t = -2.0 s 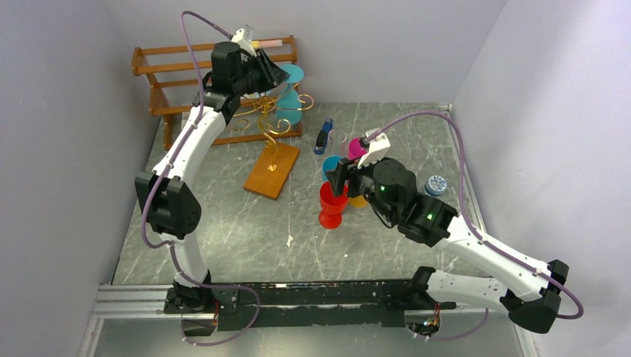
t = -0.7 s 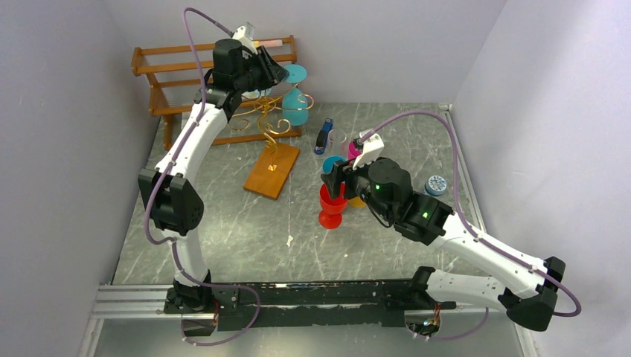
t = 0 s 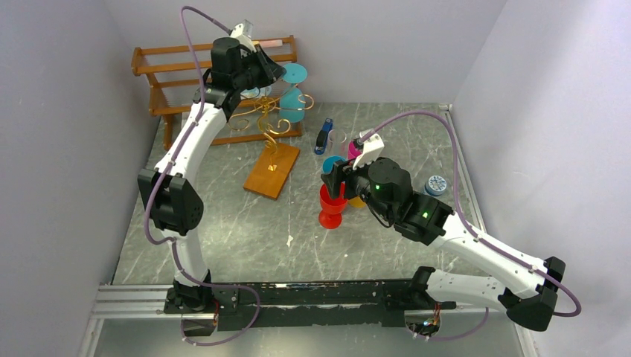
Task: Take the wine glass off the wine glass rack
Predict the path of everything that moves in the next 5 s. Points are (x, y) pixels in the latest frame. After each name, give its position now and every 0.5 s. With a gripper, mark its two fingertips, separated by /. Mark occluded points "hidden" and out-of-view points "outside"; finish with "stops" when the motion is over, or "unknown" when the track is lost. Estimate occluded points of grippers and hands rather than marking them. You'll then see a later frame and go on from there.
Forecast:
light blue wine glass: (293, 96) (291, 94) (291, 94) (291, 95) (287, 96) (276, 90) (280, 77) (303, 75) (324, 80) (337, 100) (326, 133)
robot's left gripper: (286, 71)/(288, 70) (285, 71)/(286, 71) (290, 70)/(290, 70) (291, 74)/(291, 74) (287, 76)/(287, 75) (273, 71)/(273, 71) (274, 57)/(274, 57) (290, 51)/(290, 51) (323, 61)/(323, 61) (334, 84)/(334, 84) (322, 123)/(322, 123)
robot's right gripper: (323, 174)/(342, 167) (322, 175)/(342, 168) (322, 176)/(342, 168) (322, 176)/(342, 169) (321, 176)/(341, 170) (322, 177)/(341, 170) (322, 177)/(341, 170) (325, 172)/(347, 166) (352, 134)/(372, 136) (357, 119)/(372, 119) (345, 125)/(351, 122)

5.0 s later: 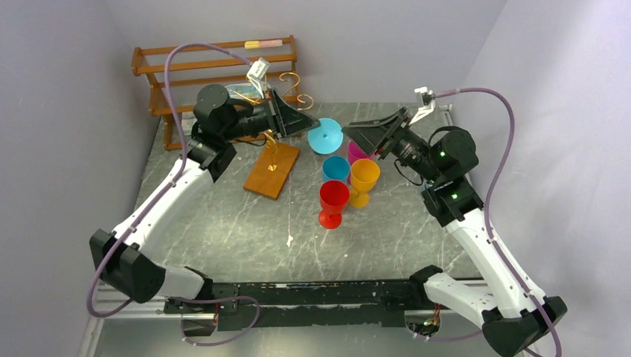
light blue wine glass: (325, 136) (319, 150) (314, 159) (313, 160) (310, 161) (308, 161) (306, 161) (304, 161) stops
robot's left gripper: (320, 124)/(320, 124) (311, 139)/(311, 139) (309, 149)/(309, 149) (308, 150)/(308, 150) (298, 160)/(304, 166) (306, 175)/(308, 177) stops
robot's right gripper: (343, 127)/(349, 123) (328, 149)/(330, 146) (323, 156)/(323, 155) (322, 157)/(322, 157) (321, 157)/(321, 157) (313, 163)/(313, 163) (313, 158)/(313, 158) stops

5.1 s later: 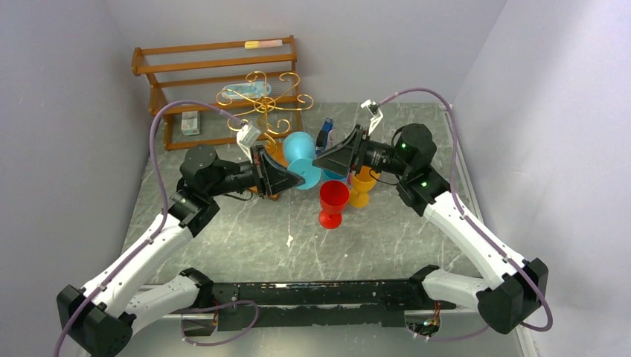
light blue wine glass: (301, 158) (292, 170) (296, 183) (301, 197) (302, 199) (302, 201) (301, 197) (307, 219) (332, 230) (353, 216) (367, 206)
robot's left gripper: (304, 181)/(304, 182) (286, 217)/(286, 218) (284, 232)/(284, 232) (282, 235)/(282, 235) (283, 234)/(283, 234) (282, 238)/(281, 238) (284, 226)/(280, 240) (284, 203)/(281, 239) (275, 185)/(281, 223) (278, 186)/(284, 222) (277, 183)/(285, 219)
robot's right gripper: (313, 160)/(317, 155) (328, 140)/(339, 134) (315, 152)/(321, 144) (305, 165)/(307, 161) (298, 183)/(300, 182) (297, 182)/(297, 181) (297, 182)/(297, 182) (298, 208)/(298, 208) (328, 226)/(328, 226) (352, 210)/(352, 210) (362, 203)/(362, 203)

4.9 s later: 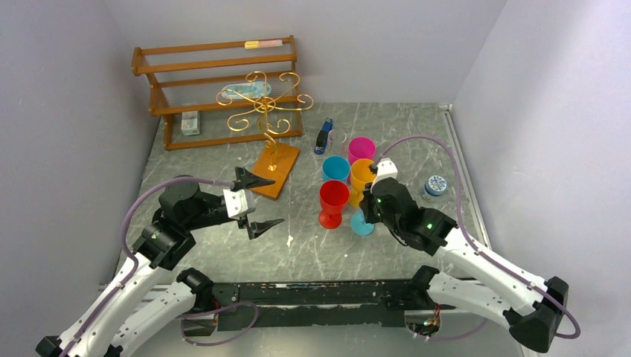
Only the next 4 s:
robot's left gripper: (276, 184)/(285, 219) (277, 183)/(286, 217) (272, 179)/(284, 212) (263, 173)/(279, 204) (262, 174)/(278, 205) (224, 172)/(254, 181) (216, 171)/(247, 169) (165, 139)/(195, 127) (167, 126)/(196, 116)
robot's right gripper: (362, 203)/(362, 203) (357, 201)/(357, 201) (355, 200)/(356, 199) (354, 196)/(355, 196) (355, 200)/(356, 200) (351, 184)/(367, 180) (391, 140)/(419, 145) (388, 118)/(415, 125) (383, 112)/(411, 117)

